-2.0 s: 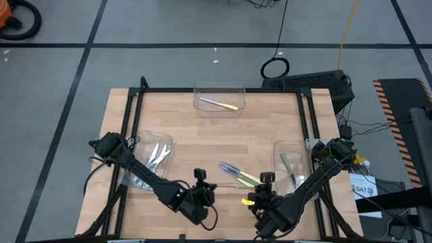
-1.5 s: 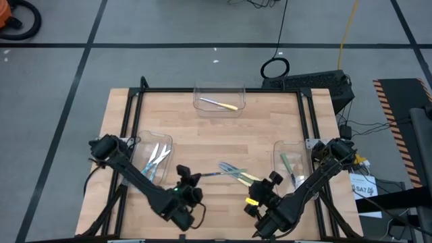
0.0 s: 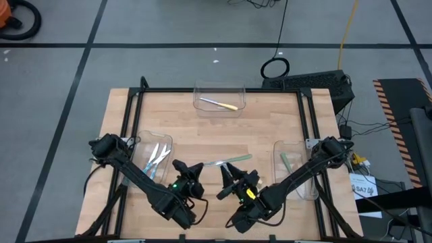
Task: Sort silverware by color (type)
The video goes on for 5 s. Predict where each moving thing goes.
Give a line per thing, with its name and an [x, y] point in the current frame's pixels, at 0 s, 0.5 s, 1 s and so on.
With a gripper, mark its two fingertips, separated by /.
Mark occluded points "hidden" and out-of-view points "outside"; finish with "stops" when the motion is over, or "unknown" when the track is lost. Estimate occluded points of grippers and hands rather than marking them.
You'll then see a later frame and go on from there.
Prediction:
green-handled knife: [227, 161] [226, 159] [225, 158] [224, 160] [224, 161] [224, 162] [223, 161] [224, 158] [232, 163] [243, 172] [248, 178]
robot's left gripper: [203, 163]/[203, 163] [203, 164]/[203, 164] [201, 162]/[201, 162] [201, 164]/[201, 164] [200, 165]/[200, 165] [200, 166]/[200, 166] [200, 166]/[201, 166] [198, 166]/[201, 174] [185, 187]/[187, 197] [188, 203]/[189, 215] [197, 191]/[195, 202]
robot's right gripper: [222, 165]/[227, 163] [222, 162]/[226, 160] [223, 163]/[226, 162] [222, 168]/[225, 166] [223, 161]/[226, 160] [223, 157]/[226, 156] [223, 156]/[225, 156] [223, 151]/[224, 151] [225, 159]/[226, 158] [229, 165]/[230, 164] [237, 175]/[237, 174]

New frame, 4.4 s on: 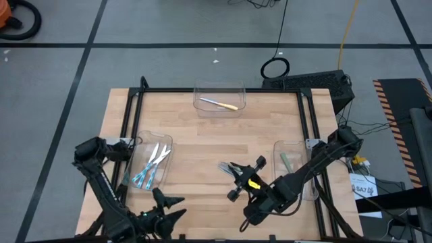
green-handled knife: [241, 170] [247, 176] [259, 171] [283, 165] [291, 165] [292, 168] [293, 170] [293, 171] [294, 174] stops
robot's left gripper: [185, 199]/[187, 210] [196, 198]/[195, 209] [204, 179]/[202, 190] [208, 176]/[206, 187] [208, 175]/[206, 187] [208, 173]/[207, 185] [208, 171]/[207, 182] stops
robot's right gripper: [229, 164]/[230, 162] [233, 173]/[234, 172] [249, 172]/[250, 171] [270, 161]/[271, 160] [286, 160]/[288, 159] [290, 159]/[291, 158] [291, 163]/[293, 162] [291, 163]/[293, 162] [289, 166]/[291, 165] [287, 163]/[289, 162] [288, 170]/[290, 169]

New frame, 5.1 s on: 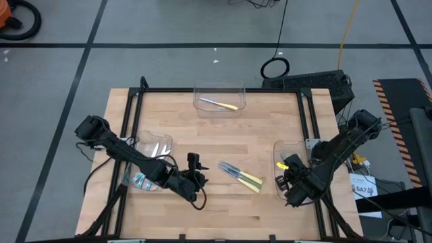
yellow-handled knife: [239, 180] [239, 180] [239, 180] [239, 180] [239, 180] [238, 181] [237, 182] [234, 184] [231, 182] [229, 170] [228, 164]
robot's left gripper: [209, 169]/[208, 180] [210, 168]/[209, 178] [212, 166]/[212, 177] [213, 162]/[213, 172] [213, 162]/[213, 173] [213, 163]/[213, 174] [213, 165]/[212, 176] [213, 165]/[212, 175] [212, 167]/[211, 178] [212, 164]/[211, 174] [214, 159]/[212, 169]
robot's right gripper: [289, 171]/[291, 170] [284, 168]/[290, 164] [254, 184]/[257, 176] [243, 201]/[245, 193] [246, 191]/[248, 184] [249, 192]/[252, 185] [251, 191]/[252, 187] [247, 190]/[248, 187] [240, 186]/[241, 182] [242, 175]/[243, 172] [243, 166]/[244, 163]

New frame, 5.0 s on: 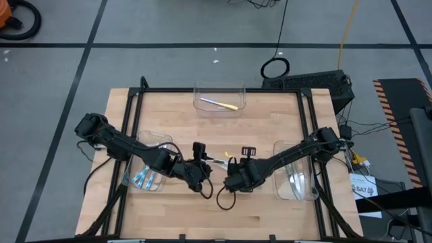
yellow-handled knife: [228, 164] [227, 159] [225, 140] [226, 118] [220, 104] [215, 90] [214, 93] [216, 98] [220, 102] [223, 104] [224, 108]
robot's left gripper: [214, 159]/[212, 169] [207, 149]/[206, 159] [199, 136]/[201, 147] [194, 135]/[196, 145] stops
robot's right gripper: [243, 166]/[244, 163] [242, 159]/[241, 156] [241, 141]/[241, 137] [240, 117]/[240, 114] [233, 106]/[234, 103] [230, 96]/[231, 93] [229, 99]/[230, 96] [230, 103]/[231, 101] [230, 102]/[232, 97] [222, 115]/[223, 110] [216, 120]/[216, 115]

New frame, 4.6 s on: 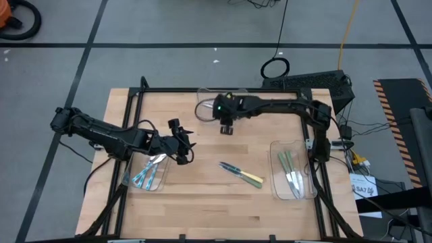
yellow-handled knife: [223, 105] [224, 109] [225, 113] [224, 106] [222, 102] stops
clear plastic container: [223, 103] [222, 108] [221, 113] [222, 105] [223, 102] stops
robot's left gripper: [194, 132]/[196, 143] [194, 133]/[196, 143] [194, 133]/[196, 143] [194, 133]/[196, 143] [194, 133]/[196, 143] [194, 133]/[197, 143] [197, 140]/[200, 150] [203, 154]/[204, 165] [203, 155]/[204, 167] [203, 155]/[204, 166] [205, 147]/[206, 158]
robot's right gripper: [220, 119]/[221, 114] [214, 123]/[215, 119] [216, 140]/[217, 136] [227, 127]/[228, 124] [224, 119]/[225, 116] [228, 153]/[228, 150] [235, 187]/[236, 184] [242, 183]/[243, 179] [244, 183]/[245, 177] stops

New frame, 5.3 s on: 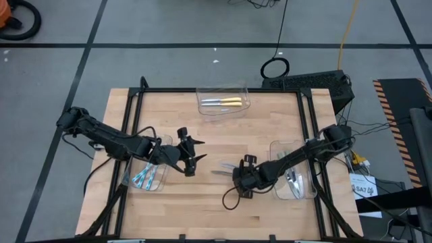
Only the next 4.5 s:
green-handled knife: [234, 175] [232, 178] [232, 178] [232, 178] [232, 178] [232, 178] [232, 177] [232, 176] [232, 163] [231, 142]
robot's left gripper: [205, 143]/[207, 154] [205, 144]/[207, 156] [210, 159]/[210, 170] [217, 166]/[216, 176] [214, 167]/[213, 177] [216, 167]/[214, 176] [215, 171]/[215, 172] [215, 172]/[215, 172] [217, 168]/[217, 169] [215, 149]/[216, 149]
robot's right gripper: [240, 177]/[240, 176] [238, 180]/[238, 179] [238, 179]/[238, 178] [237, 178]/[237, 177] [237, 178]/[237, 176] [237, 178]/[237, 177] [237, 177]/[237, 176] [238, 182]/[238, 176] [252, 192]/[251, 185] [246, 177]/[247, 170]

